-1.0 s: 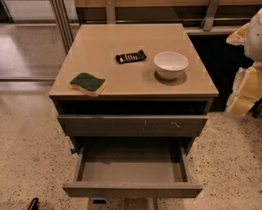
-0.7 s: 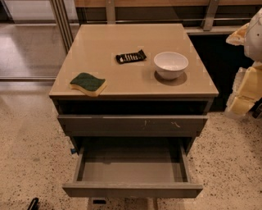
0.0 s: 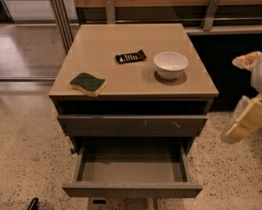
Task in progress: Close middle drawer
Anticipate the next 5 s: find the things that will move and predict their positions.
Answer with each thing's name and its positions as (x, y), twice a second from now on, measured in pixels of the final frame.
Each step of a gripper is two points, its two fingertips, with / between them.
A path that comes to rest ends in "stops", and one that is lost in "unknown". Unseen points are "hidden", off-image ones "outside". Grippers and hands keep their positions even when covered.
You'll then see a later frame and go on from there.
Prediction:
robot gripper: (233, 62)/(226, 140) (217, 96)/(199, 158) (202, 112)/(181, 153) (197, 120)/(184, 147) (192, 128)/(187, 141) (186, 139)/(186, 142) (179, 156)/(179, 159) (175, 169)/(174, 172) (174, 174)/(174, 176) (175, 180)/(175, 183) (176, 187)/(176, 190)

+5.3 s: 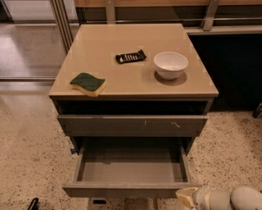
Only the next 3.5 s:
grey cabinet drawer: (132, 171) (132, 169) (132, 165) (132, 159) (132, 154) (132, 149) (132, 146) (132, 145)
robot gripper: (176, 192)/(176, 194) (177, 191)/(177, 194) (176, 185)/(176, 187) (172, 175)/(173, 178) (167, 168)/(167, 170) (162, 161)/(163, 164) (160, 159)/(161, 161) (162, 161)/(163, 163)

